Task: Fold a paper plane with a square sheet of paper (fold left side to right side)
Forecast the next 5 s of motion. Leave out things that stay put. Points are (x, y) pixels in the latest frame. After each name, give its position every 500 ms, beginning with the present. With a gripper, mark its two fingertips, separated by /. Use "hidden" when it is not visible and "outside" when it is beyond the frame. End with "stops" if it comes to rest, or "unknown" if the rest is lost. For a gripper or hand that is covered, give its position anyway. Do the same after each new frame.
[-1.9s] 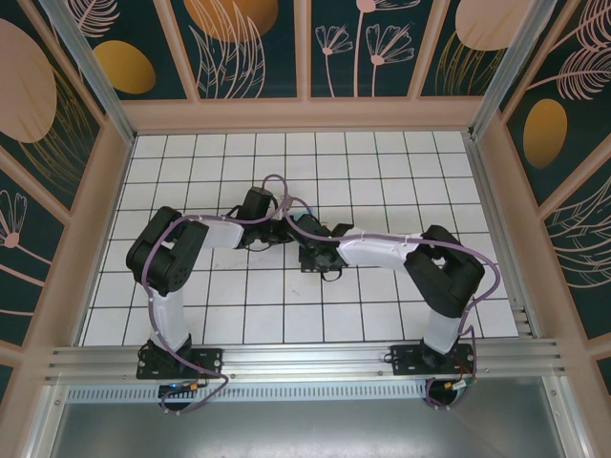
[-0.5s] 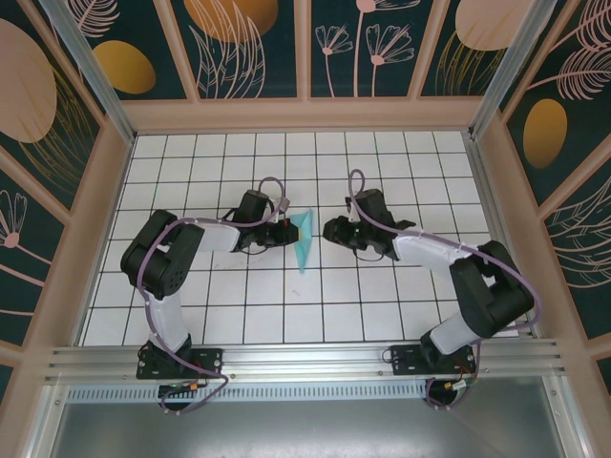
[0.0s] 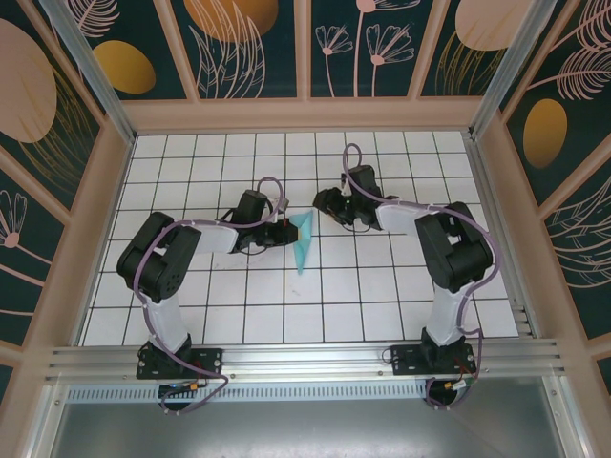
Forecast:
robot's right gripper: (315, 204)/(324, 210) (310, 198)/(320, 207) (303, 201)/(316, 213) (297, 201)/(312, 211) (297, 200)/(313, 210) (296, 201)/(311, 211) (294, 206)/(310, 216) stops

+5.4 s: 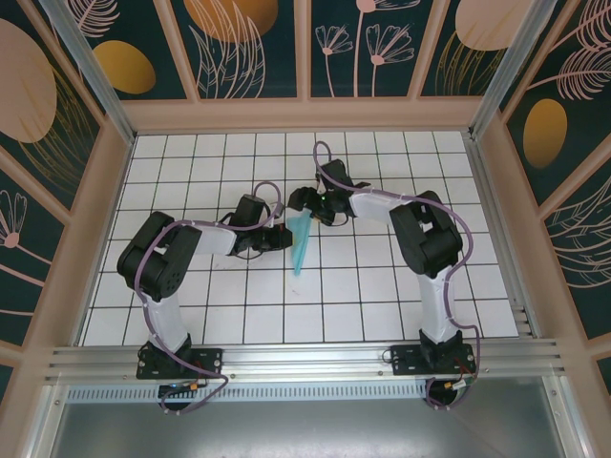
robot's left gripper: (292, 241)/(293, 241) (293, 241)/(293, 241) (293, 241)/(293, 241) (293, 241)/(293, 241) (293, 241)/(293, 241) (290, 240)/(292, 240) (282, 230)/(286, 230) (307, 249)/(311, 249) (307, 257)/(310, 257) (304, 264)/(307, 264) (305, 264)/(308, 264)
robot's right gripper: (292, 206)/(311, 215) (306, 207)/(316, 212) (298, 234)/(304, 237) (300, 235)/(305, 237) stops

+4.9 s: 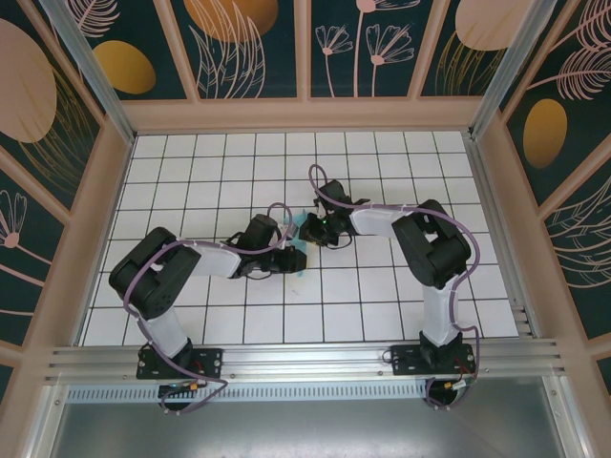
robot's left gripper: (305, 264)/(308, 264) (303, 251)/(308, 251) (302, 260)/(307, 260) stops
robot's right gripper: (302, 238)/(306, 240) (302, 238)/(306, 240) (302, 239)/(306, 240) (302, 238)/(306, 240) (306, 231)/(307, 232) (302, 235)/(304, 235) (301, 228)/(303, 228) (301, 222)/(303, 222) (300, 215)/(302, 215) (306, 203)/(307, 203) (309, 208)/(311, 208)

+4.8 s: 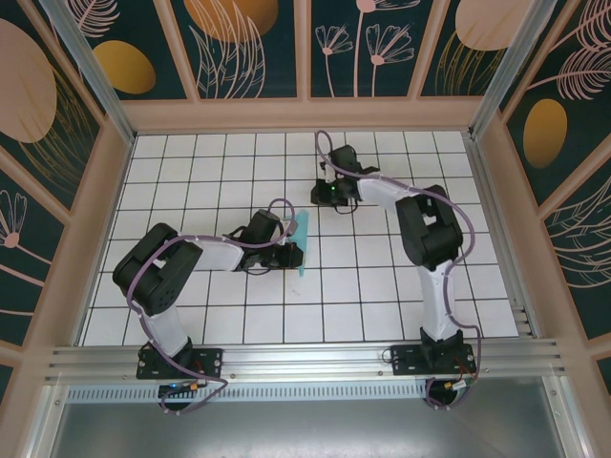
robot's left gripper: (301, 260)/(302, 260) (301, 260)/(302, 260) (295, 258)/(300, 258) (304, 252)/(309, 252) (308, 256)/(312, 256) (307, 255)/(311, 256) (306, 259)/(309, 260) (304, 262)/(307, 263) (303, 265)/(307, 266) (303, 264)/(308, 266) (289, 244)/(294, 243)
robot's right gripper: (313, 200)/(315, 200) (295, 225)/(297, 225) (297, 230)/(299, 230) stops

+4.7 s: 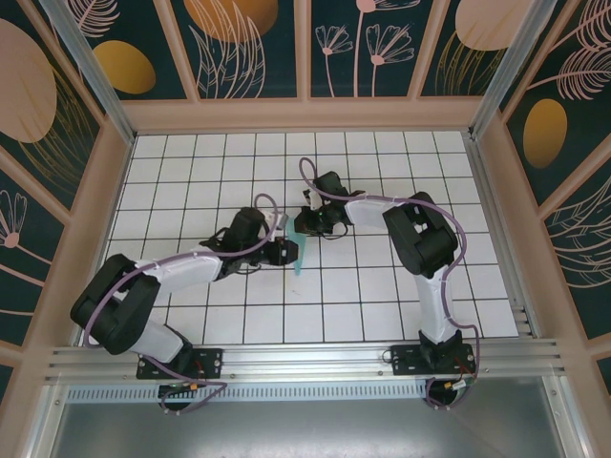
robot's right gripper: (296, 230)/(298, 230) (296, 230)/(298, 230) (296, 229)/(299, 230) (311, 219)/(313, 219) (300, 262)/(301, 263) (298, 266)/(300, 266) (296, 265)/(298, 266) (297, 266)/(299, 267) (298, 267)/(299, 268) (298, 271)/(300, 272) (302, 277)/(304, 278)

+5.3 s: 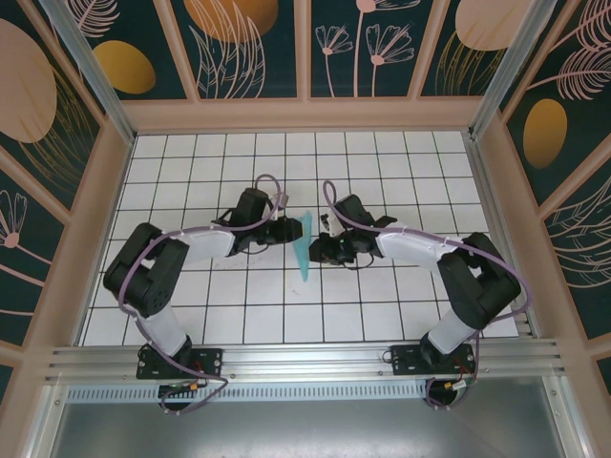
light blue paper plane: (303, 241) (305, 241) (305, 241) (305, 237) (305, 233) (309, 211) (315, 196) (317, 198) (316, 202) stops
robot's left gripper: (297, 232)/(303, 231) (293, 219)/(302, 217) (298, 229)/(310, 226) (314, 236)/(328, 235) (314, 237)/(314, 237) (299, 195)/(299, 195) (304, 190)/(304, 190) (306, 190)/(306, 190) (307, 198)/(307, 198) (300, 200)/(308, 198) (297, 199)/(308, 194)
robot's right gripper: (310, 259)/(315, 260) (319, 250)/(328, 252) (318, 247)/(328, 250) (337, 246)/(348, 250) (335, 247)/(345, 252) (327, 229)/(338, 235) (308, 229)/(317, 233) (299, 226)/(306, 228) (300, 226)/(304, 228) (302, 230)/(305, 231) (302, 232)/(305, 233)

